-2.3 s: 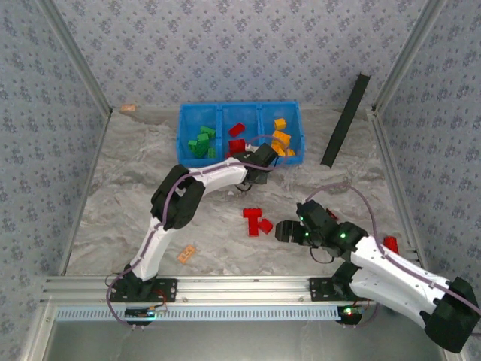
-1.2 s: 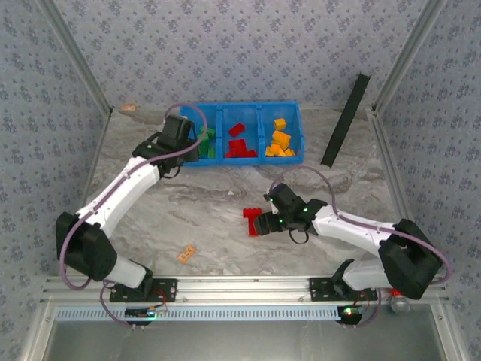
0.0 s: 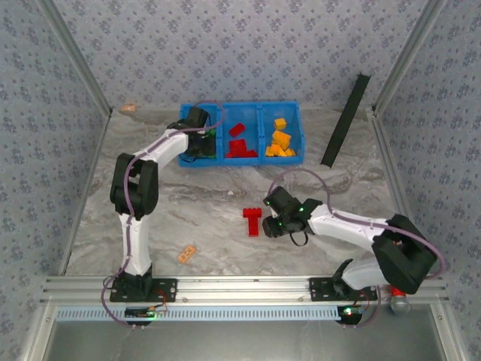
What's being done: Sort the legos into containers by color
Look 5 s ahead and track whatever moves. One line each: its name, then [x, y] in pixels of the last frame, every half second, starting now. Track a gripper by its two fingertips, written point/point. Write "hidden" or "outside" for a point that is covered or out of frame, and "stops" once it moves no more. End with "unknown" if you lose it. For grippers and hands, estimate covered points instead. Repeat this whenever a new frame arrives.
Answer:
red lego brick: [252, 213] [252, 213] [252, 213] [252, 213] [252, 213] hidden hidden hidden hidden [254, 199] [254, 199]
robot's left gripper: [198, 152]/[210, 151] [189, 133]/[206, 131] [163, 173]/[182, 173] [166, 215]/[186, 213] [203, 229]/[223, 231] [236, 228]/[256, 230] [247, 230]/[263, 233] [249, 230]/[256, 231] [249, 181]/[256, 182] [243, 131]/[250, 132] [238, 136]/[250, 136]
robot's right gripper: [267, 229]/[275, 226] [259, 181]/[266, 178] [231, 138]/[237, 135] [239, 140]/[246, 137] [235, 146]/[247, 140] [245, 141]/[260, 133] [276, 163]/[297, 156] [291, 185]/[314, 183] [291, 206]/[314, 210] [275, 213]/[297, 215] [259, 204]/[283, 207]

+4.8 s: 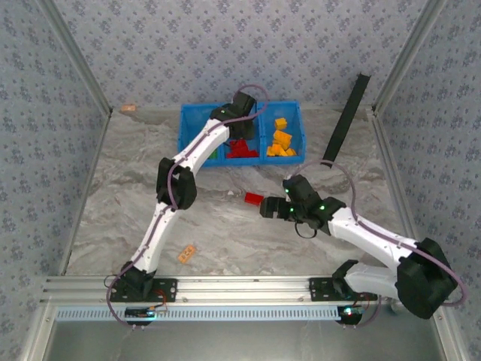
red lego brick: [254, 199] [254, 199] [254, 199] [254, 199] hidden hidden hidden hidden hidden [240, 135] [240, 135]
robot's left gripper: [240, 134]/[248, 134] [238, 135]/[251, 136] [227, 93]/[245, 95] [200, 117]/[221, 121] [163, 161]/[185, 165] [152, 187]/[176, 191] [143, 192]/[168, 196] [145, 192]/[170, 196] [147, 191]/[171, 195] [154, 174]/[179, 176] [119, 163]/[148, 159]
robot's right gripper: [264, 208]/[288, 211] [251, 200]/[274, 203] [241, 196]/[264, 198] [246, 198]/[265, 199] [248, 192]/[262, 191] [229, 131]/[243, 124] [233, 135]/[245, 128] [235, 135]/[247, 128] [233, 135]/[249, 125] [248, 133]/[267, 121] [294, 167]/[321, 159]

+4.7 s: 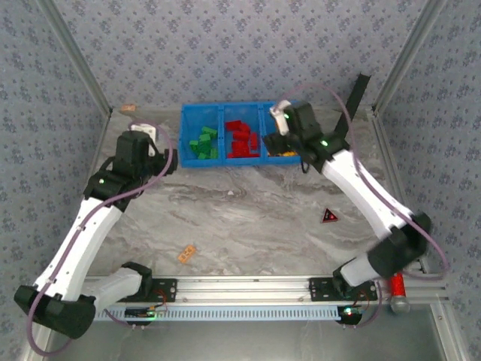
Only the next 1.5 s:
robot's left gripper: [143, 153]/[170, 153] [126, 184]/[153, 180] [134, 180]/[160, 177] [135, 177]/[160, 174]
robot's right gripper: [270, 139]/[293, 127] [297, 182]/[326, 175] [306, 188]/[335, 185] [327, 186]/[354, 188]

